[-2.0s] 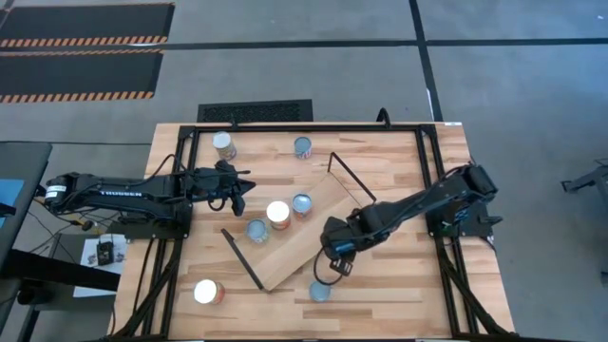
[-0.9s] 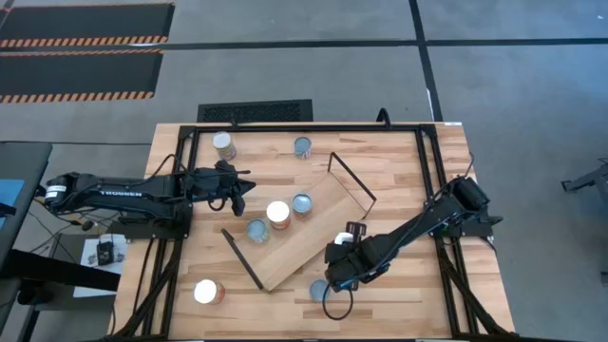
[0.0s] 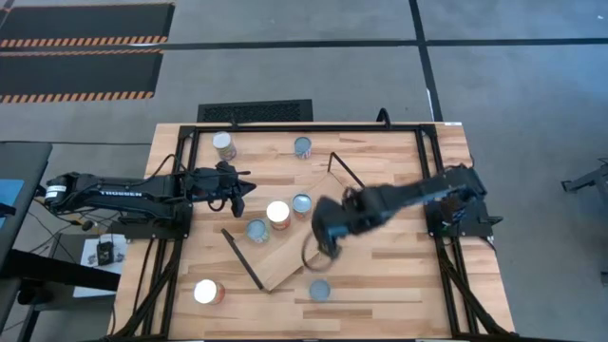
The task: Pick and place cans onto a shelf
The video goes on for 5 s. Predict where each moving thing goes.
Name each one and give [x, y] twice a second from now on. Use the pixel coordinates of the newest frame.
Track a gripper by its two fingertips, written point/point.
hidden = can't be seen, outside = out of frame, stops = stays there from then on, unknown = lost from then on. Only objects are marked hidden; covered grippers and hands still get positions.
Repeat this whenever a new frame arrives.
robot's left gripper: [256, 186]/[256, 186] [256, 185]/[256, 185] [256, 184]/[256, 184] [256, 185]/[256, 185] [256, 185]/[256, 185] [254, 181]/[254, 181] [256, 164]/[256, 164] [288, 146]/[288, 146] [307, 148]/[307, 148] [301, 145]/[304, 151] [299, 149]/[302, 155]
robot's right gripper: [331, 226]/[331, 226] [325, 186]/[326, 186] [319, 187]/[319, 187] [313, 187]/[315, 184] [316, 187]/[322, 181] [327, 171]/[327, 171] [344, 152]/[344, 151] [359, 142]/[360, 141] stops

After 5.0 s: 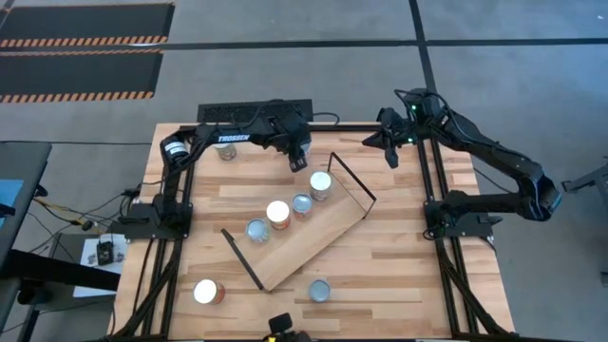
short can with blue-grey lid: [302, 148] [297, 145] [293, 158] [299, 181] [315, 207] hidden hidden hidden hidden hidden hidden
robot's left gripper: [299, 149]/[302, 155] [299, 152]/[299, 152] [292, 152]/[292, 152] [300, 178]/[300, 178] [317, 217]/[317, 217] [301, 256]/[301, 256] [287, 252]/[287, 252] [285, 254]/[285, 254] [284, 252]/[284, 252] [283, 251]/[285, 252] [285, 244]/[286, 246]

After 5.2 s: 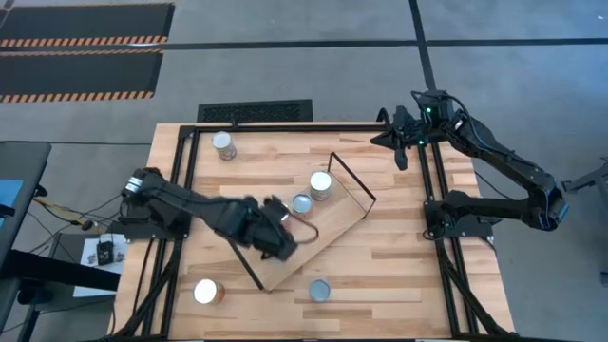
robot's left gripper: [281, 226]/[281, 226] [267, 176]/[267, 176] [241, 156]/[241, 156] [227, 143]/[231, 147] [228, 144]/[233, 149] [234, 148]/[234, 148] [250, 136]/[250, 136] [233, 137]/[238, 142] [225, 137]/[232, 143] [224, 142]/[228, 145] [234, 143]/[234, 143]
robot's right gripper: [370, 141]/[370, 141] [370, 141]/[370, 140] [362, 128]/[362, 127] [343, 132]/[344, 132] [349, 127]/[349, 126] stops

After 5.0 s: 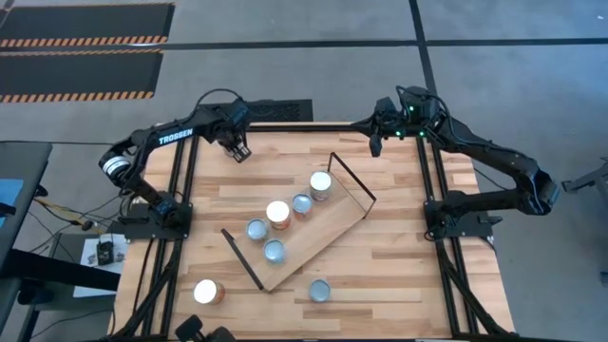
tall beige-labelled can: [231, 143] [255, 143] [280, 141] [300, 143] [301, 146] [301, 150] stops
robot's left gripper: [234, 143]/[234, 143] [254, 146]/[254, 146] [281, 144]/[281, 144] [305, 148]/[305, 148] [306, 150]/[307, 152] [311, 134]/[312, 136] [293, 134]/[293, 134] [280, 138]/[280, 138] stops
robot's right gripper: [350, 126]/[350, 125] [350, 126]/[350, 125] [350, 126]/[350, 125] [350, 126]/[350, 126] [350, 126]/[350, 125] [354, 126]/[354, 126] [344, 130]/[345, 129] [324, 133]/[326, 132] [309, 137]/[315, 135] [307, 139]/[313, 138] [306, 143]/[310, 142]

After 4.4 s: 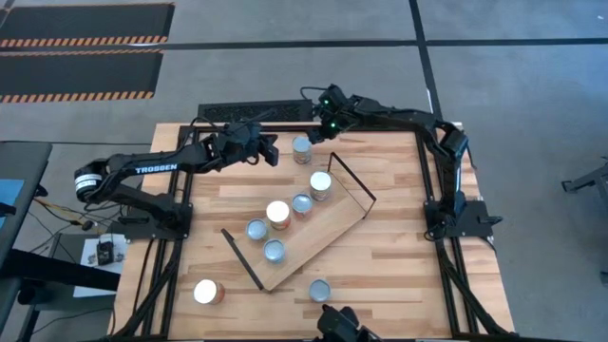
tall beige-labelled can: [301, 150] [302, 152] [302, 155] [331, 145] [362, 147] [379, 159] stops
robot's right gripper: [307, 140]/[313, 138] [306, 143]/[310, 142] [309, 142]/[309, 142] [325, 130]/[325, 130] [372, 134]/[372, 134] [386, 151]/[386, 151] [382, 149]/[383, 149] [382, 141]/[388, 137] [377, 161]/[378, 153] [376, 164]/[377, 156] [375, 156]/[376, 155]

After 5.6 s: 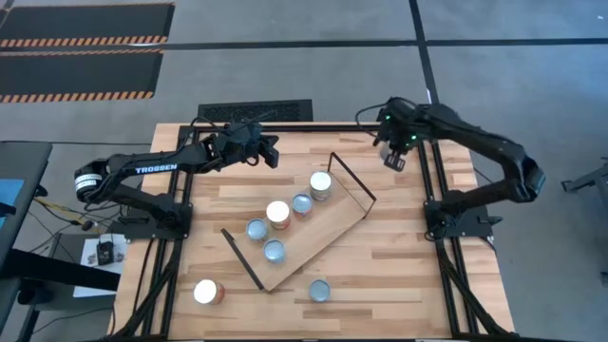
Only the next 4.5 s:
tall beige-labelled can: [389, 148] [372, 136] [346, 196] [345, 201] [341, 204] stops
robot's left gripper: [278, 137]/[278, 137] [277, 137]/[278, 137] [280, 140]/[280, 140] [281, 142]/[281, 143] [281, 142]/[281, 143] [281, 142]/[281, 143] [280, 142]/[281, 142] [282, 144]/[282, 144] [293, 156]/[293, 156] [277, 197]/[277, 197]
robot's right gripper: [391, 148]/[391, 148] [383, 139]/[383, 139] [358, 194]/[358, 194] [345, 210]/[345, 210] [341, 213]/[341, 213] [339, 212]/[340, 210] [337, 213]/[339, 202] [355, 200]/[355, 199] [358, 192]/[358, 192] [364, 197]/[364, 197]

